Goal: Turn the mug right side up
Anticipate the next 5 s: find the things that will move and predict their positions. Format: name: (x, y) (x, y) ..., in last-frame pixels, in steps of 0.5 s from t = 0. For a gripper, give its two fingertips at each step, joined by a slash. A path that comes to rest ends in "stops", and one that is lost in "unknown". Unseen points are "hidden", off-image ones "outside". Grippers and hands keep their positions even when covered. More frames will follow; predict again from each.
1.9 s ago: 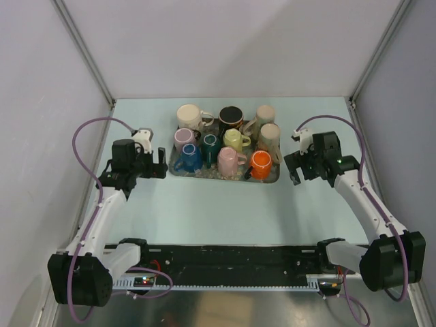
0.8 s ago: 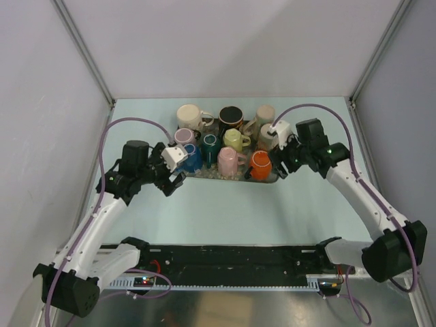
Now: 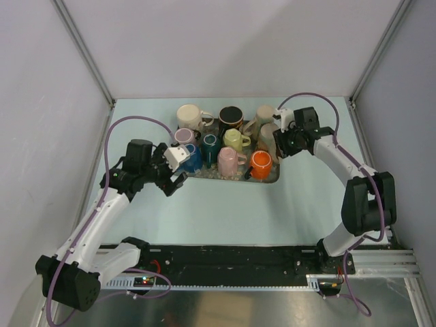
cream mug with red coral pattern: (269, 140) (270, 140) (271, 140) (272, 140) (279, 137) (280, 130) (270, 120) (255, 130) (255, 134) (255, 133) (261, 131)
robot's left gripper: (169, 165)/(182, 184) (169, 165)/(182, 184) (168, 163)/(181, 182) (169, 161)/(182, 181) (174, 160)/(185, 180) (189, 152)/(198, 176) (210, 130)/(222, 153) (217, 114)/(230, 136) (217, 124)/(230, 146) (229, 130)/(242, 150) (248, 126)/(262, 146)
robot's right gripper: (277, 154)/(285, 150) (274, 155)/(284, 150) (274, 155)/(277, 154) (279, 154)/(282, 153) (284, 150)/(288, 149) (283, 140)/(286, 140) (275, 126)/(275, 128) (256, 132)/(256, 134) (254, 134)/(254, 135) (252, 129)/(252, 129) (256, 125)/(256, 125)

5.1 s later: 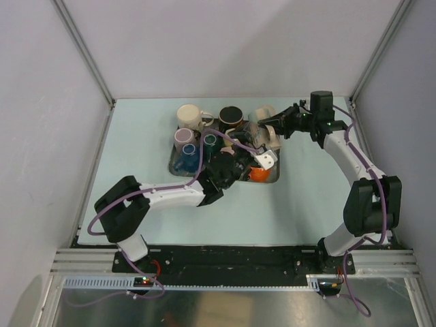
cream mug with red coral pattern: (262, 131) (266, 127) (270, 125) (267, 126) (263, 127) (246, 130) (224, 153) (208, 176) (208, 186) (215, 187) (219, 185)
robot's left gripper: (250, 124)/(265, 143) (254, 131)/(268, 151) (255, 119)/(268, 135) (258, 122)/(264, 129) (255, 125)/(256, 126) (233, 119)/(233, 120) (219, 147)/(220, 148) (207, 161)/(207, 163) (209, 169)/(208, 171) (204, 164)/(206, 178) (199, 156)/(210, 172)
robot's right gripper: (259, 123)/(259, 124) (263, 118)/(263, 119) (269, 116)/(269, 117) (271, 117)/(271, 118) (273, 121)/(274, 136) (285, 123)/(288, 140) (259, 154)/(265, 138) (246, 187)/(243, 163) (227, 183)/(225, 165) (222, 180)/(222, 176) (231, 179)/(231, 175)

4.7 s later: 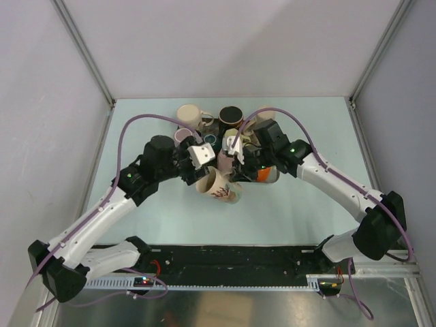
cream mug with red coral pattern: (219, 186) (219, 185) (215, 183) (211, 182) (215, 183) (231, 169) (283, 128) (324, 116) (333, 121) (334, 121) (335, 124)
robot's left gripper: (198, 151)/(207, 170) (204, 163)/(212, 174) (212, 175)/(212, 176) (204, 172)/(205, 172) (205, 171)/(205, 171) (187, 138)/(205, 156) (173, 132)/(195, 147) (170, 137)/(192, 151) (171, 140)/(192, 156) stops
robot's right gripper: (229, 180)/(229, 176) (230, 179)/(230, 175) (232, 184)/(231, 176) (228, 189)/(227, 175) (225, 181)/(225, 177) (242, 182)/(242, 177) (295, 126)/(298, 124) (330, 124)/(334, 123) (338, 128)/(342, 127) stops

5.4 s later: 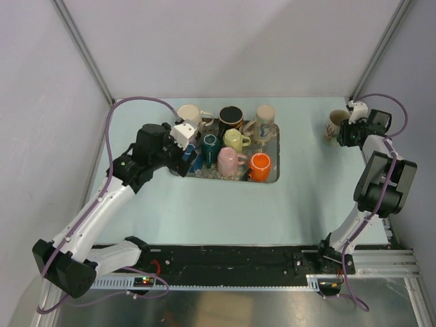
robot's left gripper: (175, 145)/(194, 161) (176, 149)/(194, 165) (177, 149)/(195, 166) (177, 149)/(195, 166) (177, 150)/(195, 166) (184, 141)/(201, 158) (192, 139)/(208, 156) (190, 138)/(207, 154) (187, 138)/(204, 154) (176, 144)/(195, 161) (173, 150)/(192, 166)
robot's right gripper: (338, 139)/(344, 138) (337, 139)/(352, 136) (339, 147)/(354, 143) (345, 146)/(361, 143) (345, 148)/(360, 145) (331, 142)/(351, 136) (299, 150)/(319, 138) (281, 155)/(298, 140) (270, 158)/(285, 142) (252, 144)/(270, 132) (243, 136)/(262, 127)

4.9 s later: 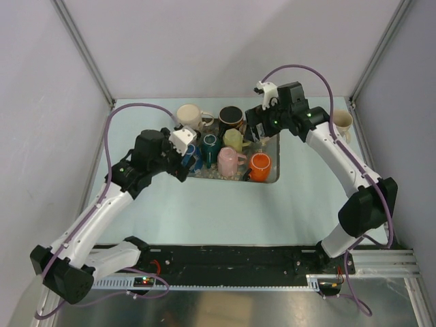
robot's left gripper: (174, 149)/(193, 166) (163, 152)/(184, 166) (157, 155)/(178, 169) (160, 154)/(181, 169) (160, 154)/(181, 168) (162, 154)/(182, 169) stops
robot's right gripper: (244, 137)/(263, 127) (237, 125)/(257, 120) (242, 109)/(265, 107) (257, 114)/(277, 112) (259, 114)/(276, 111) (254, 118)/(267, 109) (251, 118)/(270, 111) (251, 124)/(272, 121) (261, 133)/(281, 128) (271, 135)/(280, 133) (275, 137)/(280, 136)

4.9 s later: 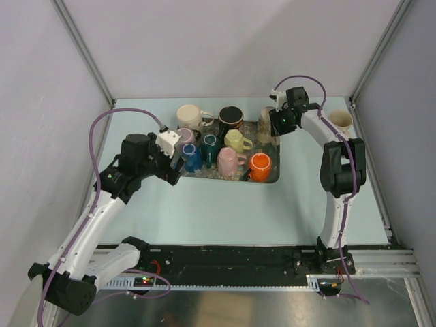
cream mug with blue pattern: (268, 125) (267, 125) (273, 123) (274, 125) (268, 124) (255, 97) (235, 96) (226, 94) (229, 87) (234, 85) (237, 84)
robot's left gripper: (164, 155)/(184, 169) (163, 153)/(183, 168) (167, 148)/(185, 166) (188, 137)/(201, 161) (210, 130)/(225, 153) (222, 112)/(239, 133) (224, 105)/(243, 127) (211, 94)/(232, 113) (203, 91)/(219, 107) (211, 85)/(224, 103) (223, 80)/(233, 96)
robot's right gripper: (273, 135)/(279, 133) (274, 138)/(277, 137) (278, 136)/(281, 136) (275, 118)/(276, 119) (267, 115)/(268, 117) (255, 87)/(256, 89) (235, 86)/(236, 88) (229, 84)/(230, 86) (234, 82)/(235, 83) (238, 82)/(239, 84) (242, 82)/(242, 84)

